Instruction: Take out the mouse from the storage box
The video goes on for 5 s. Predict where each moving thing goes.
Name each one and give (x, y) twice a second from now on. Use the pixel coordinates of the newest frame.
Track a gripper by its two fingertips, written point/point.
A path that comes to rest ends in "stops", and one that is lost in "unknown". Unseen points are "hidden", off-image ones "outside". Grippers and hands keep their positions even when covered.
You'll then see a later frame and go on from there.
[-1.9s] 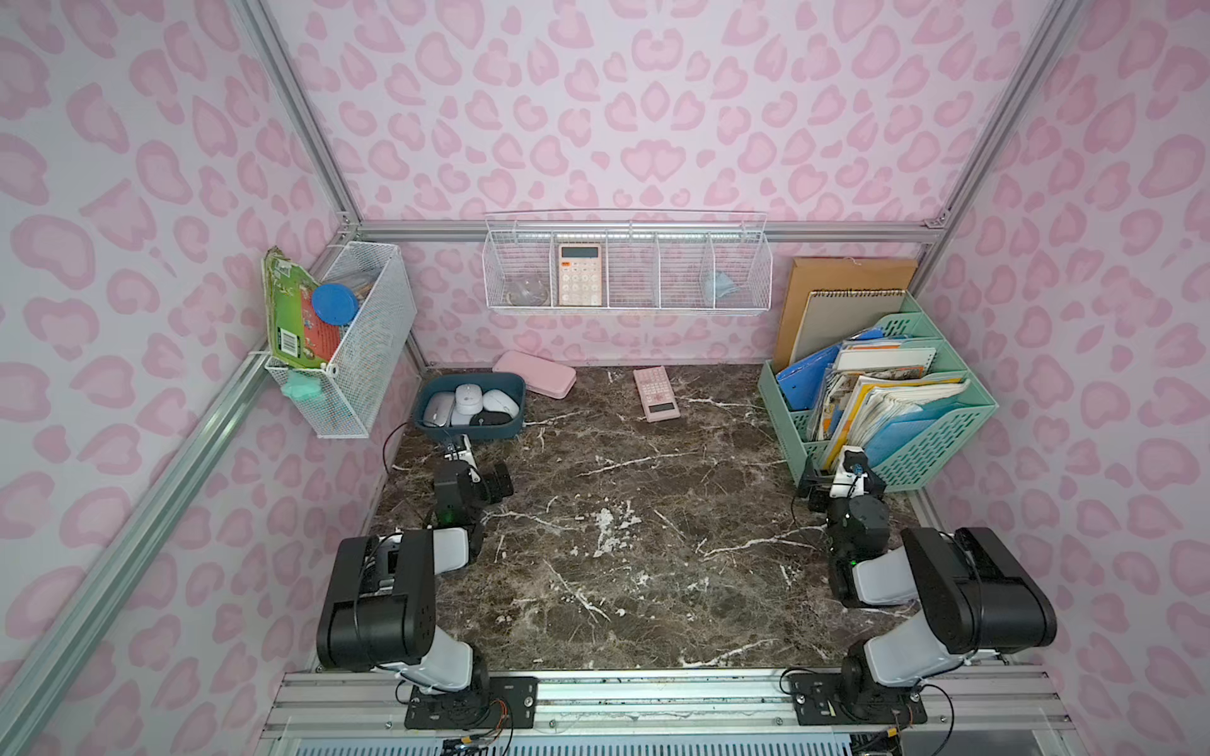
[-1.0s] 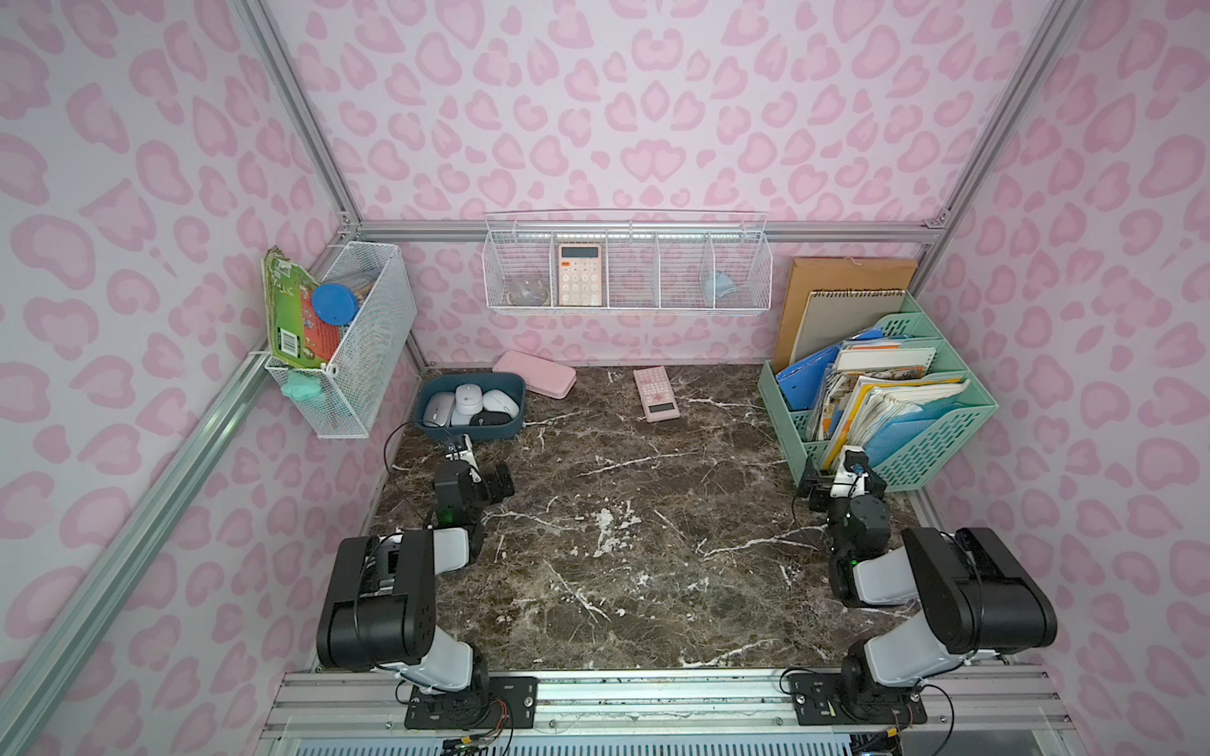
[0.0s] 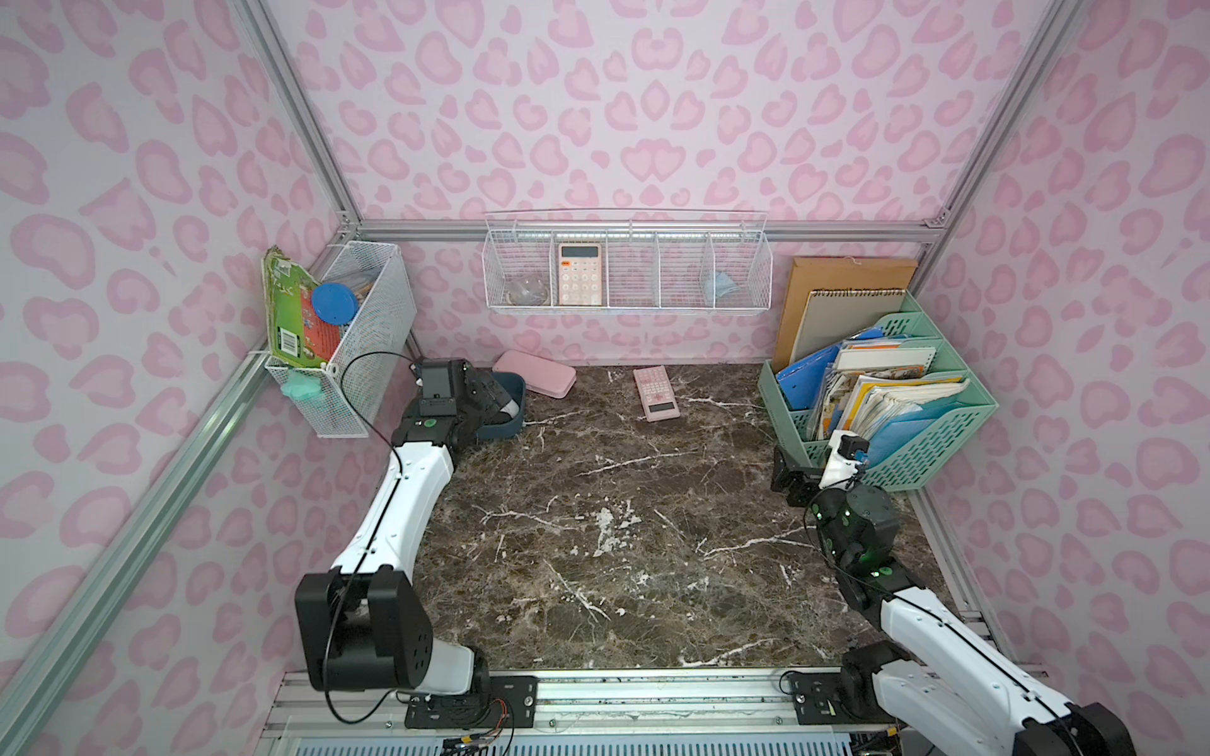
teal storage box: (469, 404) (469, 404) (469, 404) (472, 407) (484, 414) (513, 431) (551, 459) (585, 486) (604, 496) stops
white mouse: (501, 403) hidden hidden hidden hidden hidden hidden hidden (641, 503) stops
black mouse: (490, 418) hidden hidden hidden hidden hidden hidden hidden (626, 525) stops
left gripper: (490, 384)/(507, 399) (517, 377)/(529, 396) (531, 374)/(541, 394) (536, 379)/(544, 398) (543, 394)/(548, 415) (572, 418)/(575, 441) (612, 453)/(614, 477) (655, 490)/(653, 518) (615, 473)/(614, 499) (553, 453)/(559, 477) (558, 453)/(563, 477)
right gripper: (777, 455)/(775, 486) (752, 468)/(754, 500) (741, 472)/(745, 506) (737, 472)/(741, 507) (731, 474)/(737, 507) (729, 483)/(735, 515) (719, 497)/(724, 529) (721, 516)/(727, 548) (700, 516)/(706, 548) (675, 514)/(678, 545) (656, 510)/(658, 539)

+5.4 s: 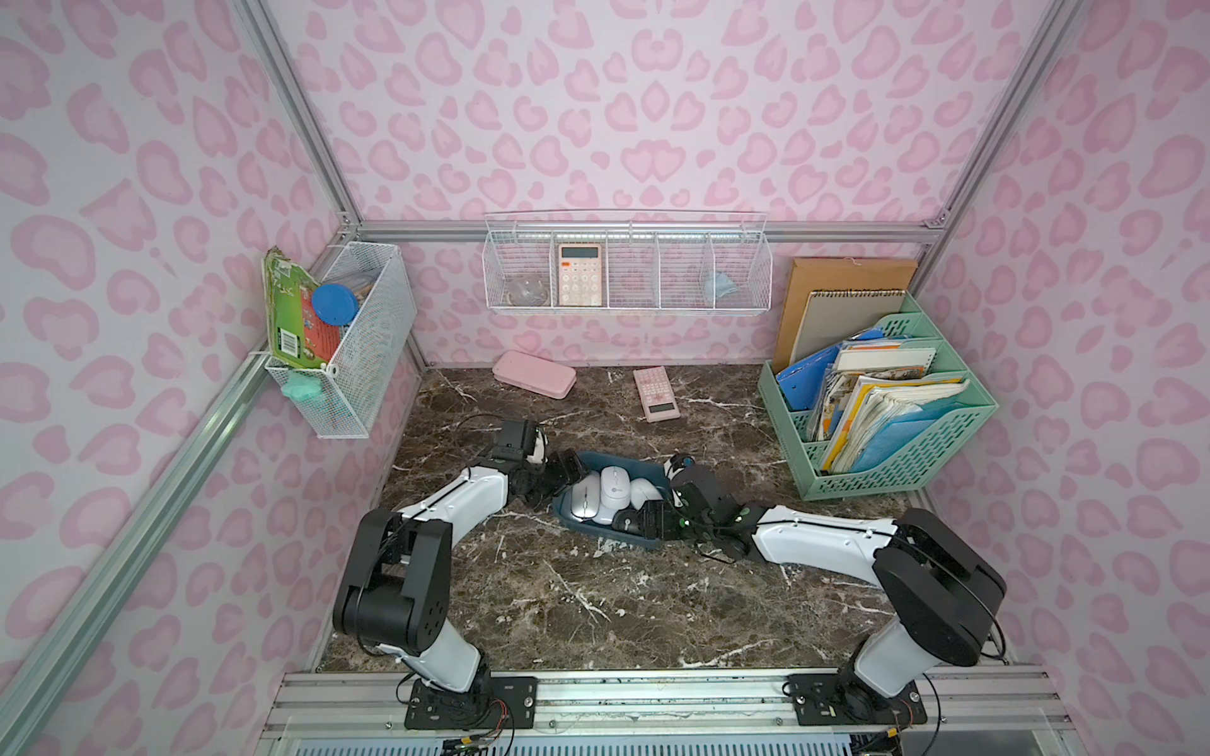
teal storage box: (616, 499) (636, 501) stops
silver mouse: (586, 495) (603, 505) (609, 507) (610, 507) (609, 505) (608, 505) (605, 505) (603, 505) hidden (603, 505) (603, 505)
white mouse: (647, 497) (661, 493) (665, 493) hidden hidden (671, 493) (671, 493) hidden hidden (671, 493) (671, 493)
black mouse: (635, 522) (658, 520) (664, 522) (666, 520) (669, 520) (669, 520) (669, 520) (669, 520) hidden (669, 520) (669, 520)
left gripper: (571, 455)/(575, 480) (594, 471)/(600, 494) (601, 472)/(607, 495) (566, 489)/(577, 514) (541, 512)/(555, 541) (539, 522)/(555, 552) (542, 524)/(556, 554) (541, 521)/(550, 554) (525, 528)/(531, 569) (511, 537)/(520, 581) (503, 539)/(513, 582)
right gripper: (643, 507)/(645, 535) (667, 498)/(668, 527) (684, 495)/(684, 525) (651, 491)/(656, 523) (624, 487)/(633, 517) (623, 484)/(632, 513) (620, 483)/(630, 511) (614, 482)/(624, 511) (591, 500)/(606, 531) (557, 561)/(577, 588) (546, 579)/(568, 604)

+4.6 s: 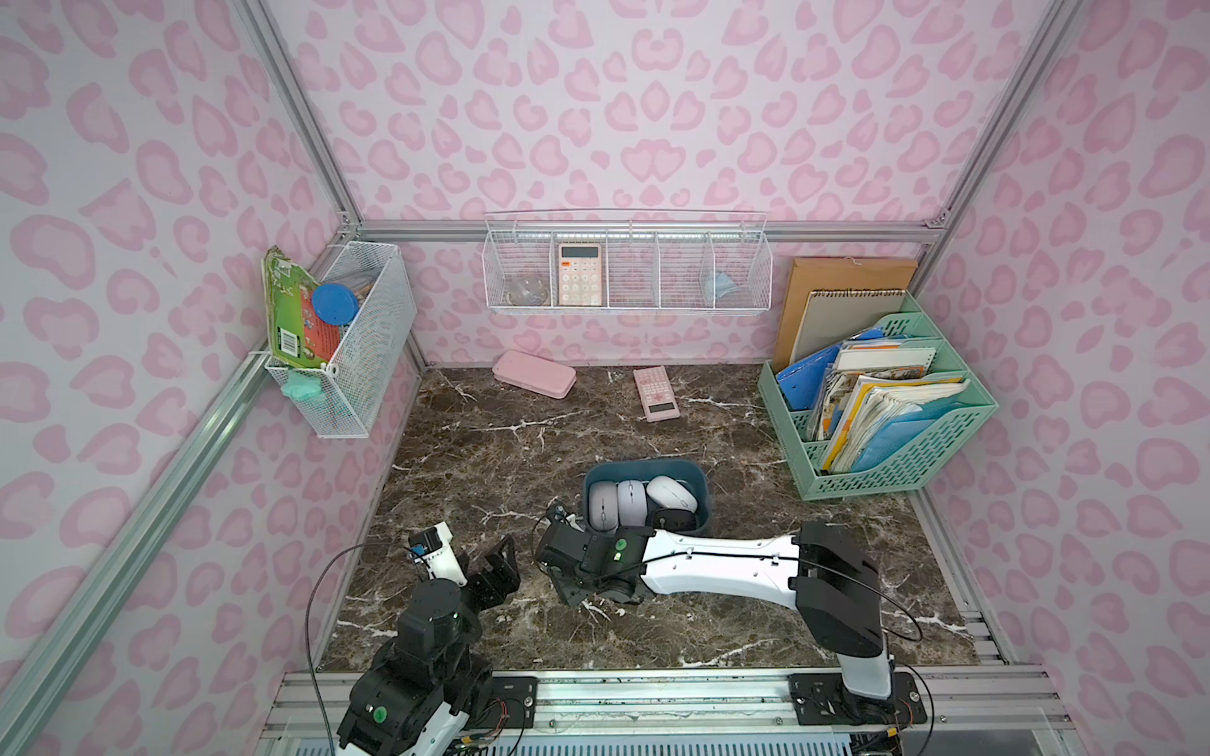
left gripper: (509, 539)/(518, 582) (501, 539)/(512, 582) (497, 541)/(510, 582) (497, 541)/(510, 582) (528, 531)/(533, 569) (575, 502)/(576, 534) (597, 496)/(614, 510) (597, 509)/(633, 509) (595, 511)/(635, 512) (603, 514)/(647, 517) (611, 516)/(654, 520)
right gripper: (550, 575)/(571, 601) (544, 580)/(567, 605) (544, 576)/(573, 590) (543, 576)/(575, 580) (625, 533)/(642, 555) (686, 517)/(695, 547) (719, 524)/(726, 555) (734, 528)/(739, 561) stops

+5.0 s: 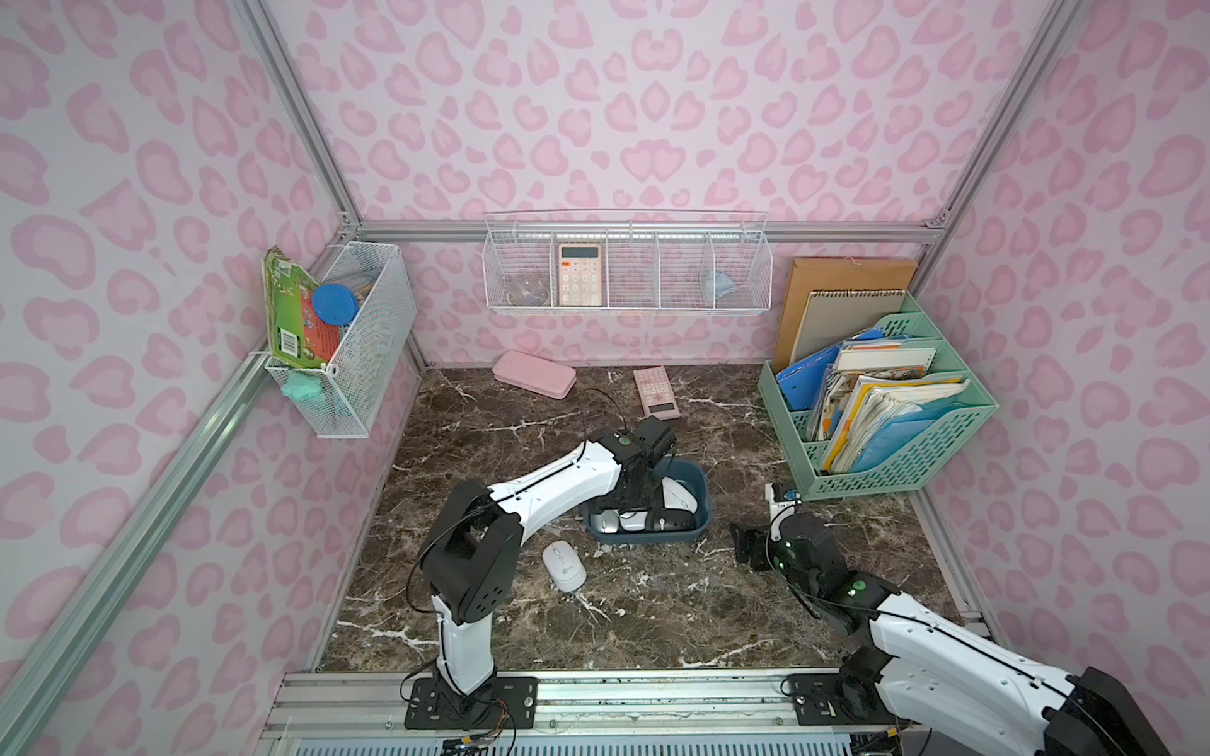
silver mouse: (609, 507) (622, 505) (622, 505) (618, 503) (617, 503) (618, 503) (621, 502) (626, 501) (630, 520) (628, 567) (626, 592)
left gripper: (611, 516)/(654, 520) (601, 507)/(645, 499) (597, 512)/(643, 499) (597, 509)/(637, 496) (600, 510)/(638, 495) (599, 509)/(637, 495) (601, 507)/(639, 495) (606, 506)/(645, 494) (610, 524)/(649, 516) (610, 576)/(648, 572) (607, 604)/(645, 600)

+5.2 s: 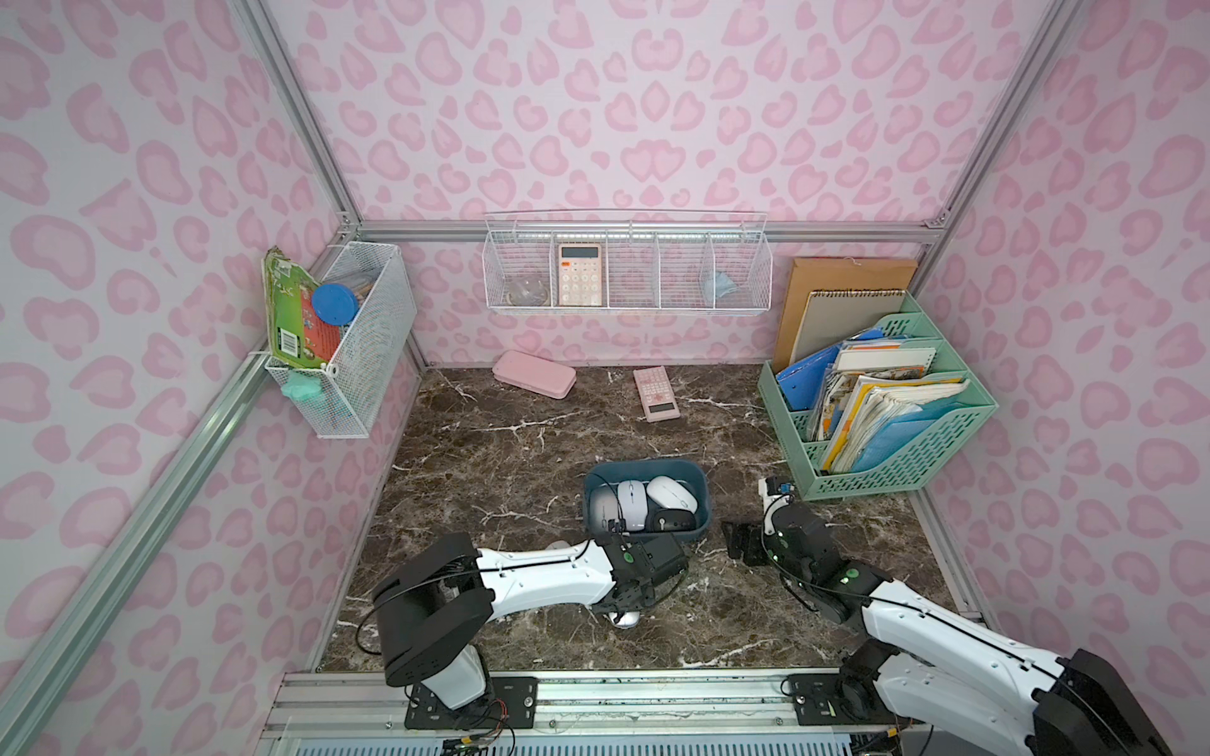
left gripper: (607, 609)/(645, 605) (603, 607)/(648, 603) (576, 570)/(593, 591) (541, 550)/(548, 582) (539, 544)/(548, 576) stops
right gripper: (724, 524)/(730, 558) (720, 518)/(726, 550) (687, 512)/(695, 542) (643, 514)/(658, 541) (639, 510)/(658, 535) (639, 507)/(658, 531) (642, 507)/(662, 529) (646, 507)/(667, 528) (650, 502)/(670, 523) (656, 504)/(677, 526) (656, 508)/(679, 530)

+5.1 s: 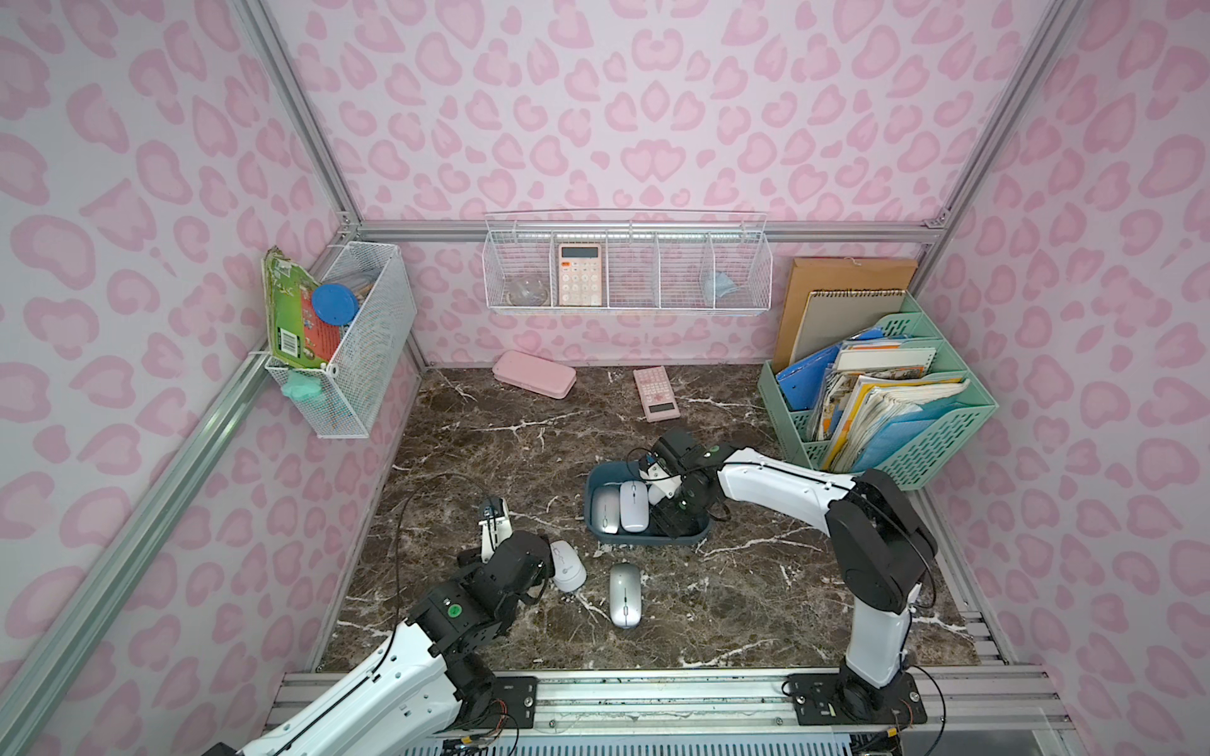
white mouse: (671, 493) (671, 493) (673, 493) (676, 494) (679, 495) (681, 492) (681, 498) (673, 551) (674, 595) stops
right gripper: (656, 508)/(679, 531) (659, 502)/(681, 525) (661, 494)/(682, 516) (655, 493)/(677, 514) (652, 496)/(674, 516) (658, 490)/(681, 505) (657, 493)/(690, 500) (648, 547)/(683, 554) (652, 591)/(690, 593) stops

